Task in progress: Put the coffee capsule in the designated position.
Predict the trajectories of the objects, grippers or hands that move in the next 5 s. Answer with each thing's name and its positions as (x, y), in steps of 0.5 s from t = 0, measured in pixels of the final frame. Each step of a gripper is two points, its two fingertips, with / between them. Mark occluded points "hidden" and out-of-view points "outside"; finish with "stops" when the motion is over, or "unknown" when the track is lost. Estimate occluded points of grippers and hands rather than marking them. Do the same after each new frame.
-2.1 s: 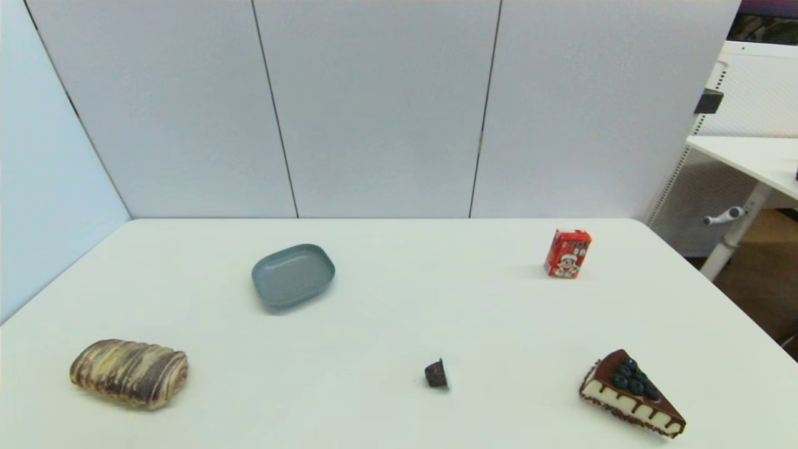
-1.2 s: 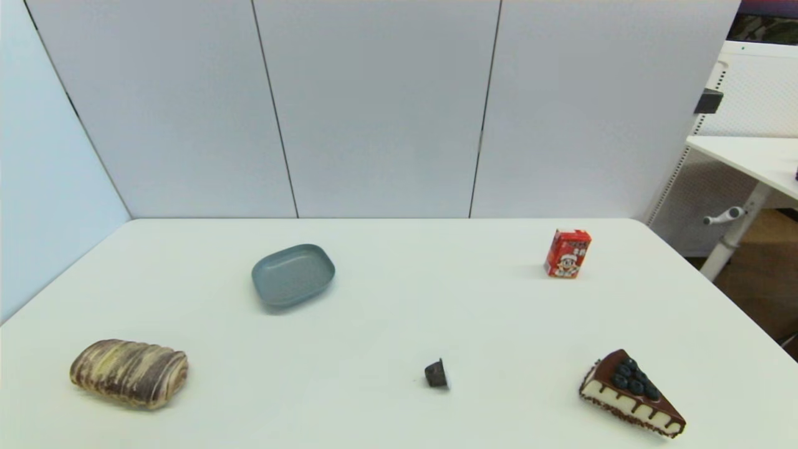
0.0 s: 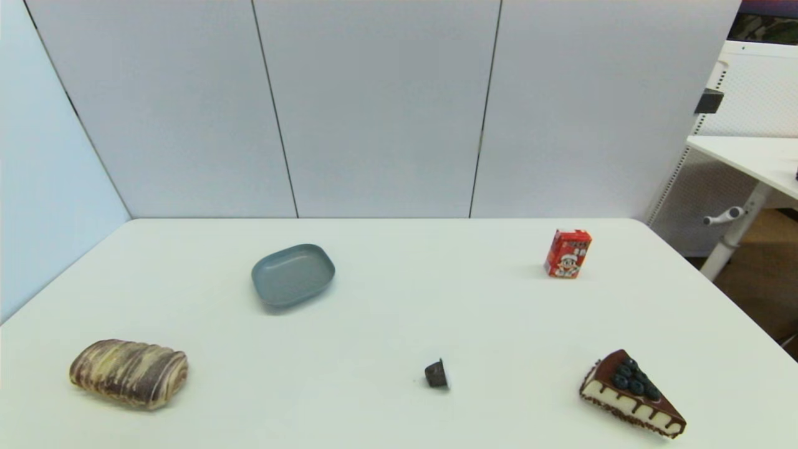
black robot gripper: outside outside (461, 244)/(468, 248) (434, 335)/(441, 338) (414, 369)/(437, 368) (397, 377)/(450, 371) (391, 375)/(461, 367) (388, 374)/(466, 364) (390, 374)/(466, 364) (391, 373)/(465, 363) (397, 373)/(461, 365)

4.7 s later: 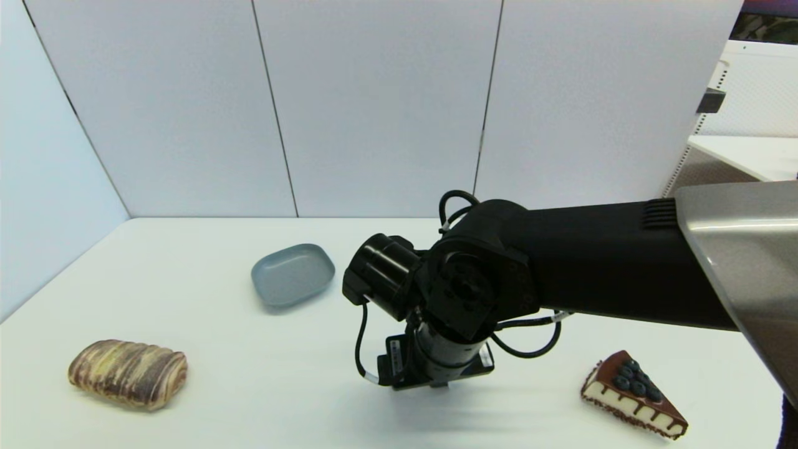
small dark coffee capsule: (436, 374) (436, 374) (436, 374) (436, 373) (436, 371) (504, 289) (595, 191) (634, 203) (628, 232) (622, 249) (611, 265)
black robot gripper: (391, 373)/(465, 363) (402, 374)/(458, 366) (413, 375)/(452, 369) (419, 374)/(448, 369) (421, 372)/(448, 367) (488, 288)/(513, 288) (578, 189)/(601, 194) (617, 201)/(640, 205) (612, 229)/(633, 234) (607, 246)/(627, 251) (600, 250)/(629, 255)

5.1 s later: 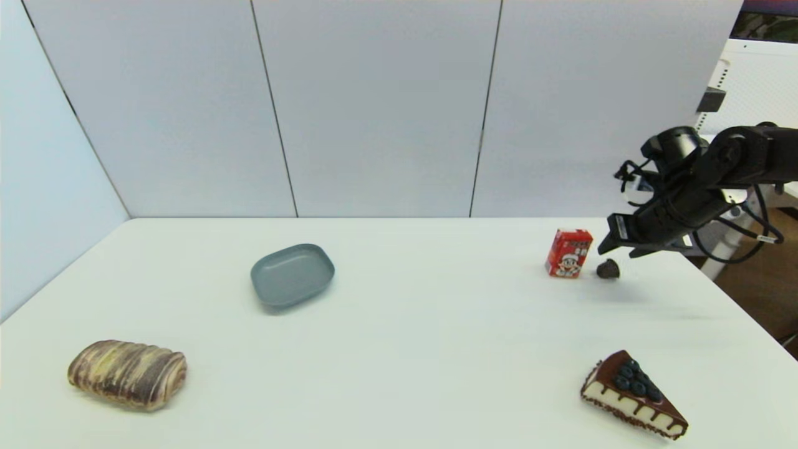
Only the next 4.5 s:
black robot gripper: (598, 251)/(630, 256) (597, 229)/(644, 236) (631, 167)/(688, 176) outside outside outside outside outside outside outside

